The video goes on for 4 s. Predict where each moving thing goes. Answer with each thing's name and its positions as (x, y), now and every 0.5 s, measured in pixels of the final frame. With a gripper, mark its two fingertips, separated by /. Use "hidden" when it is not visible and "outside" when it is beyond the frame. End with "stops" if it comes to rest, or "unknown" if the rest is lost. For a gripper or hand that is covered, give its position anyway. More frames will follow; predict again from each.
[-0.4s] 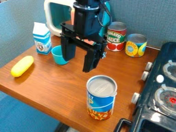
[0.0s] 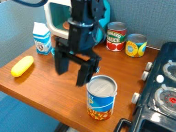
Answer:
blue alphabet soup can: (101, 98) (101, 98) (101, 98) (103, 95) (112, 86) (117, 78) (120, 70) (122, 64) (122, 64)
black robot gripper: (62, 73)/(80, 85) (65, 85)/(82, 98) (69, 98)/(85, 112) (81, 96)/(99, 108) (94, 87)/(114, 97) (100, 78)/(120, 87) (100, 69)/(121, 76) (97, 61)/(117, 68) (77, 57)/(96, 64)

